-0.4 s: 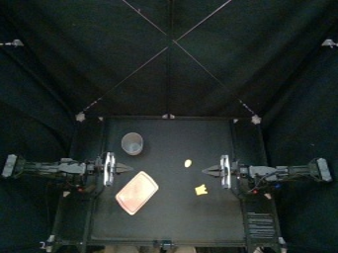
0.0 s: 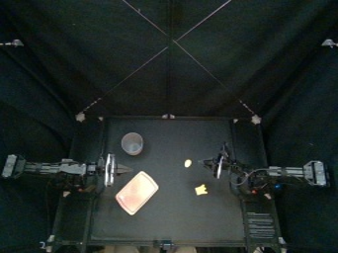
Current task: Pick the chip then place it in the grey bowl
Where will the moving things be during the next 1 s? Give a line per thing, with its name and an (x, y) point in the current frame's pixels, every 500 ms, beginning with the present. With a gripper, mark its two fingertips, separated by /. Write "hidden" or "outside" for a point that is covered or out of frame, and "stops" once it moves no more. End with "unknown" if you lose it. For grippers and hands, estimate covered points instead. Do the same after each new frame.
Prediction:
right gripper: (198, 162)/(200, 163) (194, 164)/(198, 167) (186, 162)/(192, 166)

